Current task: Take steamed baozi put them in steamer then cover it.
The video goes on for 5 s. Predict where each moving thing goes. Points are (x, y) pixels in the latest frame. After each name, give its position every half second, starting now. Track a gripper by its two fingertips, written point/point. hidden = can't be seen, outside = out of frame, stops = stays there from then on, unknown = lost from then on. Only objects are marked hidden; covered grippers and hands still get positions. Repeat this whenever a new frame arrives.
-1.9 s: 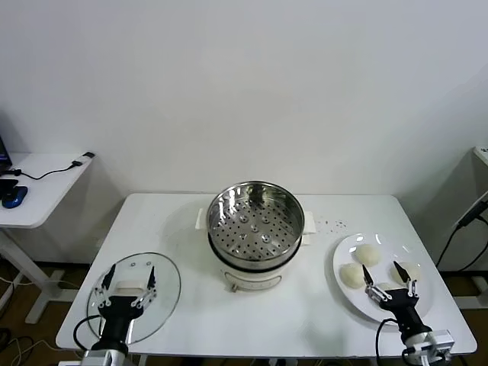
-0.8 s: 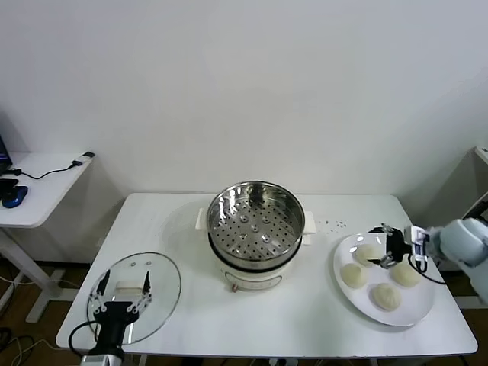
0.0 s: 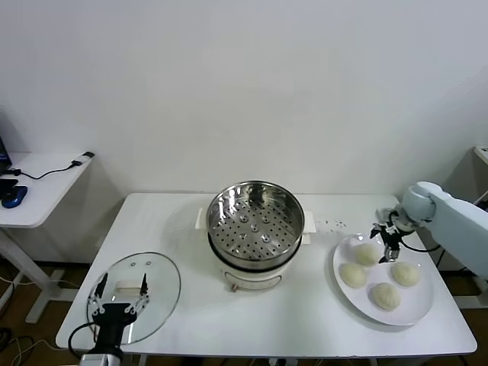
white baozi: (368, 255) (366, 255) (365, 253) (352, 222) (311, 202) (264, 187) (253, 206) stops
left gripper: (108, 273)/(146, 274) (107, 275)/(144, 274) (106, 277)/(143, 276) (107, 278)/(144, 277) (107, 280)/(145, 279) (106, 283)/(144, 281) (104, 285)/(142, 284) stops
right gripper: (379, 262)/(371, 238) (373, 265)/(365, 242) (371, 263)/(364, 243) (359, 230)/(349, 212) (320, 206)/(304, 194) (275, 185)/(253, 181) (265, 204)/(242, 201) (267, 205)/(242, 201) (287, 195)/(260, 185) (329, 209)/(311, 186) (356, 256)/(345, 229)

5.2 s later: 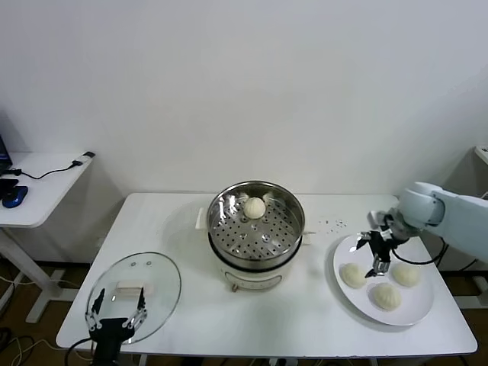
white baozi: (353, 275) (353, 275) (352, 274) (350, 245) (316, 219) (262, 209) (239, 209) (236, 218) (234, 226) stops
right gripper: (365, 277)/(356, 249) (359, 285)/(351, 259) (355, 285)/(351, 263) (353, 254)/(350, 234) (318, 229)/(316, 209) (264, 218)/(262, 198) (248, 215)/(245, 194) (258, 217)/(254, 194) (268, 219)/(262, 195) (306, 242)/(298, 216) (363, 278)/(352, 250)

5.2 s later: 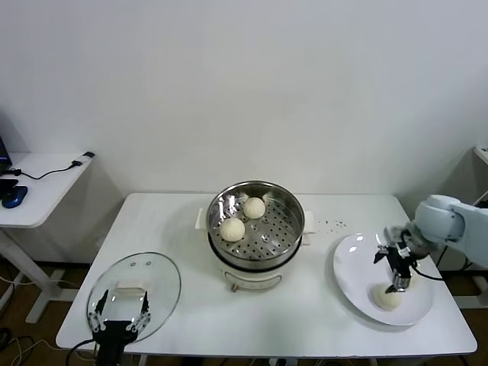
white baozi: (386, 296) (386, 296) (385, 295) (368, 277) (324, 234) (281, 207) (261, 238) (258, 248) stops
left gripper: (108, 289)/(146, 290) (110, 291)/(148, 292) (111, 292)/(149, 293) (112, 292)/(150, 293) (114, 291)/(152, 293) (116, 291)/(153, 292) (116, 292)/(153, 293) (118, 291)/(155, 293) stops
right gripper: (385, 293)/(374, 263) (391, 307)/(382, 279) (391, 308)/(384, 283) (375, 286)/(365, 266) (335, 238)/(319, 223) (294, 206)/(272, 197) (273, 235)/(250, 230) (273, 245)/(243, 240) (280, 229)/(249, 220) (320, 213)/(302, 192) (375, 246)/(363, 220)

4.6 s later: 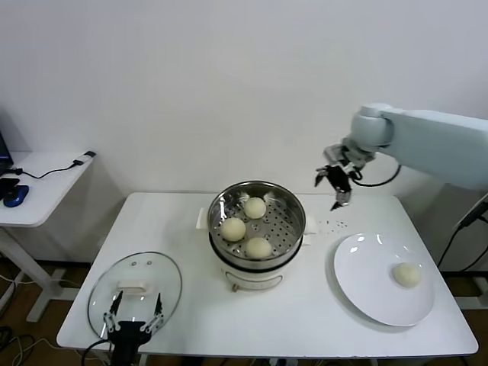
white baozi: (406, 274) (406, 274) (406, 274) (406, 274) (403, 272) (374, 226) (309, 182) (294, 201) (280, 219) (277, 224) (278, 226)
left gripper: (123, 290)/(160, 292) (119, 292)/(156, 294) (116, 295)/(154, 297) (117, 296)/(155, 299) (117, 297)/(155, 299) (120, 294)/(158, 297) (128, 287)/(165, 290) (128, 285)/(165, 288) (127, 283)/(164, 286) stops
right gripper: (330, 210)/(315, 187) (386, 255)/(375, 229) (411, 281)/(401, 255) (411, 286)/(403, 261) (406, 282)/(401, 262) (377, 236)/(375, 217) (313, 191)/(311, 172) (298, 210)/(296, 190) (284, 229)/(281, 208) (282, 229)/(278, 206) (283, 224)/(278, 199)

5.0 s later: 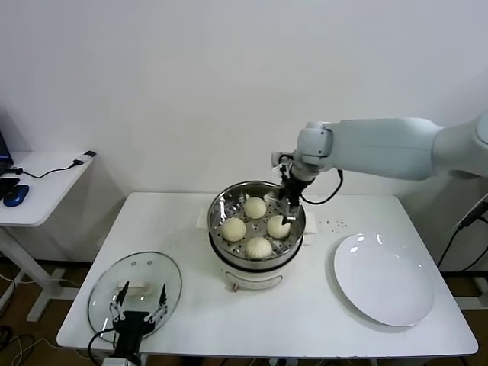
glass lid with white handle: (134, 297) (134, 297) (134, 297) (134, 297) (134, 297) (134, 297) (134, 297) (135, 294) (135, 294) (127, 283) (120, 252)
left gripper: (129, 281)/(165, 283) (122, 272)/(159, 274) (115, 268)/(153, 271) (121, 271)/(145, 282) (128, 274)/(137, 293) (131, 272)/(133, 294) (128, 266)/(131, 288) (129, 263)/(131, 286) (133, 265)/(132, 284) (124, 255)/(124, 273) (117, 221)/(117, 240)
right gripper: (283, 224)/(278, 199) (275, 203)/(278, 176) (284, 196)/(296, 168) (309, 206)/(327, 187) (335, 216)/(359, 206) (347, 224)/(375, 219) (352, 230)/(380, 224) (352, 234)/(380, 229) (353, 237)/(382, 232) (357, 235)/(386, 230) (357, 230)/(385, 224)

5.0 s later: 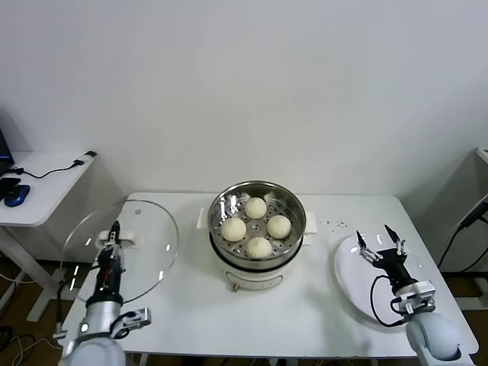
glass lid with white handle: (120, 252) (169, 223) (239, 209) (246, 213) (253, 217) (257, 220) stops
left gripper: (117, 221)/(117, 240) (168, 191)/(168, 211) (236, 178)/(236, 197) (244, 184)/(244, 202) (252, 189)/(252, 207) (256, 191)/(256, 210) (253, 188)/(253, 209) (249, 185)/(250, 209) (224, 189)/(233, 213) (140, 212)/(169, 228) (111, 244)/(146, 249)
right gripper: (357, 230)/(385, 224) (361, 228)/(389, 223) (366, 231)/(394, 225) (366, 232)/(394, 226) (366, 233)/(394, 227) (366, 233)/(394, 228) (366, 233)/(394, 228) (366, 233)/(394, 228) (368, 233)/(396, 228) (368, 237)/(397, 233) (364, 246)/(393, 241)

